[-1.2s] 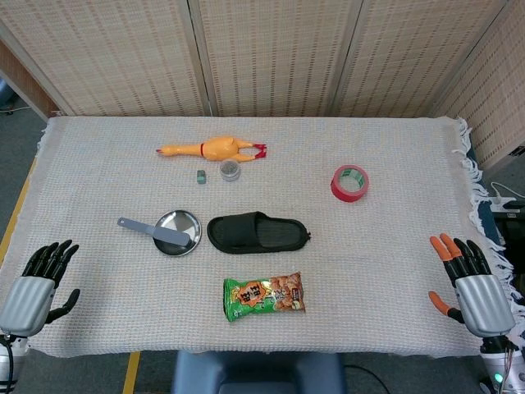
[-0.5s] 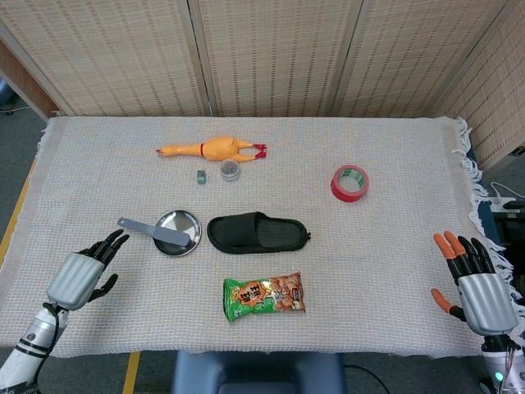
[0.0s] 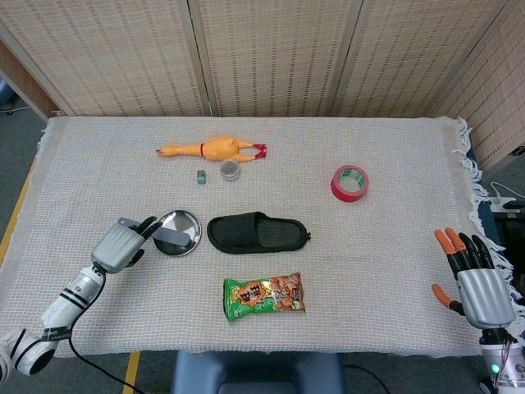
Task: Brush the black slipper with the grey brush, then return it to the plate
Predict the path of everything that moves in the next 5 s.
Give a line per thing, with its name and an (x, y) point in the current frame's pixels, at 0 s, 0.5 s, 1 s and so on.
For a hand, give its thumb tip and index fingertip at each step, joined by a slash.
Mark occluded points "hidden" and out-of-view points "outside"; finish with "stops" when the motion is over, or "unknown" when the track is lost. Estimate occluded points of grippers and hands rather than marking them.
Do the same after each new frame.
grey brush: (156, 232) (156, 232) (156, 232) (154, 233) (153, 234) (156, 231) (155, 223) (169, 218) (198, 219) (207, 221) (211, 225)
left robot hand: (143, 251)/(161, 223) (161, 248)/(178, 226) (164, 245)/(181, 227) (162, 243)/(177, 228) (160, 242)/(173, 229) (162, 239)/(175, 226) (165, 231)/(176, 215) (180, 226)/(192, 209) (211, 228)/(222, 212) (220, 230)/(230, 215) (223, 234)/(232, 218)
right robot hand: (435, 286)/(436, 231) (432, 288)/(433, 233) (431, 290)/(431, 235) (429, 291)/(429, 236) (427, 292)/(426, 237) (415, 286)/(408, 235) (356, 257)/(333, 223) (317, 261)/(291, 235) (309, 259)/(283, 238) stops

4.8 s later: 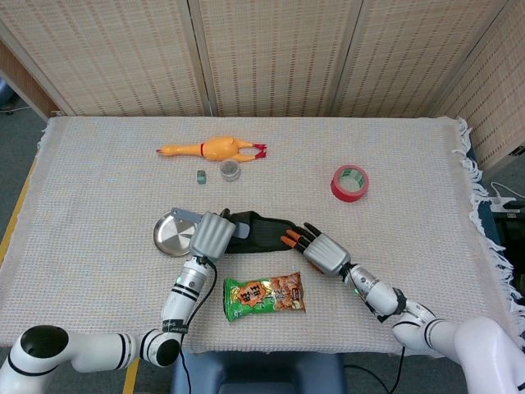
grey brush: (212, 223) (204, 226) (202, 226) (208, 228) (197, 223) (208, 228) (196, 223) (178, 226) (156, 232) (158, 235) (166, 235)
left robot hand: (225, 232)/(234, 218) (216, 233)/(225, 218) (213, 234)/(222, 218) (219, 236)/(228, 220) (209, 231)/(218, 215) (219, 236)/(228, 221) (209, 231)/(218, 215) (192, 234)/(199, 217) (172, 239)/(178, 221) (176, 242)/(182, 220) (184, 246)/(190, 216)
right robot hand: (308, 259)/(282, 238) (310, 259)/(283, 237) (310, 259)/(283, 237) (311, 259)/(284, 237) (312, 258)/(285, 235) (313, 258)/(285, 235) (316, 257)/(289, 233) (319, 258)/(292, 234) (317, 258)/(290, 233) (322, 256)/(293, 226) (328, 251)/(300, 217)

